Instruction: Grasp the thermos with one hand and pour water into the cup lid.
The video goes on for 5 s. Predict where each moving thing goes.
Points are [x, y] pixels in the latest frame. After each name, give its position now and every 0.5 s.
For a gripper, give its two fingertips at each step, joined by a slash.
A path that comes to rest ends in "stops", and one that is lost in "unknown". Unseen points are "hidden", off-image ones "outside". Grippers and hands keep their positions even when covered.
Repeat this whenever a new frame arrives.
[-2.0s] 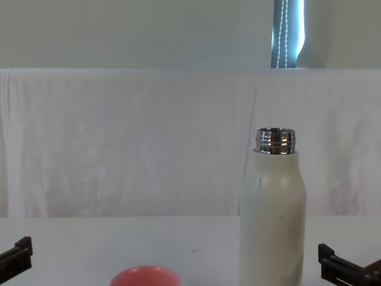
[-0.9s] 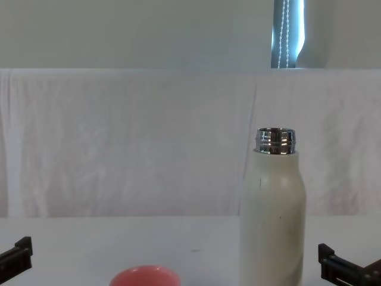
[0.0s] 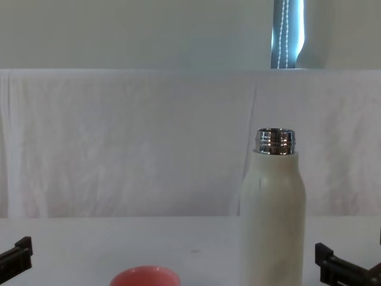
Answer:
cream thermos with steel neck: [273, 226] [273, 226] [273, 226] [273, 226] [273, 226] [273, 226] [273, 226] [273, 226] [273, 222] [273, 211] [274, 201]
robot's right gripper: [318, 237]/outside [293, 249]/[355, 238] [266, 249]/[326, 237] [246, 241]/[305, 229] [247, 234]/[305, 224] [246, 225]/[301, 217] [242, 223]/[297, 216] [242, 223]/[297, 216] [244, 223]/[296, 216] [244, 217]/[296, 208] [246, 196]/[296, 184]

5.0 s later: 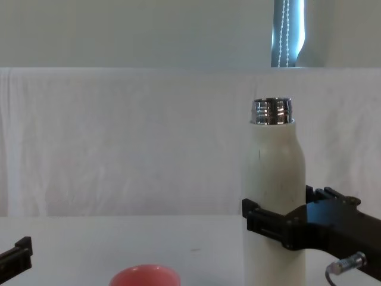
cream thermos with steel neck: [274, 201] [272, 193] [264, 190] [257, 194] [254, 199] [250, 205] [248, 212] [246, 220] [246, 227] [244, 233] [243, 234]
robot's right gripper: [246, 196]/[296, 184] [245, 187]/[293, 169] [234, 189]/[279, 163] [229, 195]/[272, 161] [224, 205]/[264, 165] [223, 220]/[258, 171] [226, 231]/[254, 176] [232, 243]/[250, 183] [233, 257]/[246, 195] [232, 266]/[241, 203] [230, 267]/[237, 203]

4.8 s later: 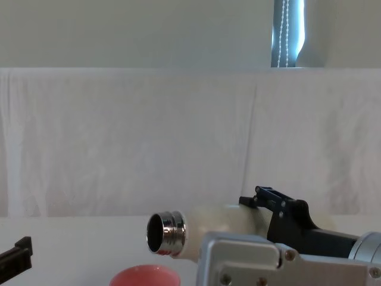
cream thermos with steel neck: [242, 236] [243, 232] [247, 231] [248, 229] [243, 228] [241, 228] [242, 228] [245, 226] [248, 222] [248, 219] [247, 216]
robot's right gripper: [230, 269]/[237, 205] [231, 264]/[238, 201] [235, 262]/[241, 199] [237, 261]/[240, 198] [232, 261]/[234, 198] [230, 262]/[232, 199] [231, 262]/[232, 198] [235, 261]/[235, 198] [238, 256]/[238, 193] [239, 252]/[238, 190] [239, 250]/[237, 188]

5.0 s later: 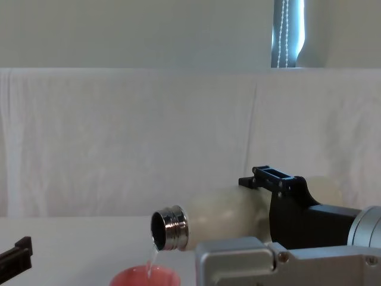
cream thermos with steel neck: [247, 216] [246, 217] [247, 220] [246, 220] [245, 219] [245, 220] [242, 222] [242, 217] [249, 213] [260, 211] [270, 202]
robot's right gripper: [239, 250]/[237, 188] [238, 251]/[236, 189] [239, 254]/[236, 191] [239, 254]/[236, 191] [237, 253]/[234, 191] [237, 253]/[234, 191] [233, 257]/[234, 194] [227, 248]/[235, 185] [229, 238]/[248, 178] [236, 229]/[267, 177] [243, 206]/[284, 166]

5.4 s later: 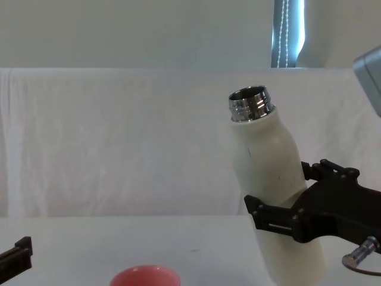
cream thermos with steel neck: [274, 192] [276, 197] [282, 208] [287, 216] [288, 218] [286, 219] [287, 221] [287, 223] stops
robot's right gripper: [246, 193]/[291, 163] [249, 196]/[294, 175] [256, 206]/[302, 192] [261, 214]/[307, 202] [262, 215]/[308, 204] [260, 217]/[306, 205] [260, 219]/[306, 207] [260, 220]/[307, 209] stops

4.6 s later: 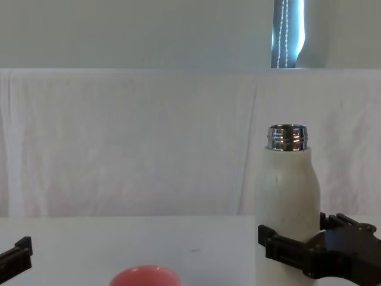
robot's right gripper: [261, 222]/[308, 210] [261, 222]/[308, 210] [261, 221]/[308, 209] [260, 221]/[309, 209] [265, 226]/[314, 213] [269, 230]/[319, 217] [287, 240]/[338, 225] [318, 246]/[371, 234] [352, 248]/outside [363, 250]/outside [362, 250]/outside

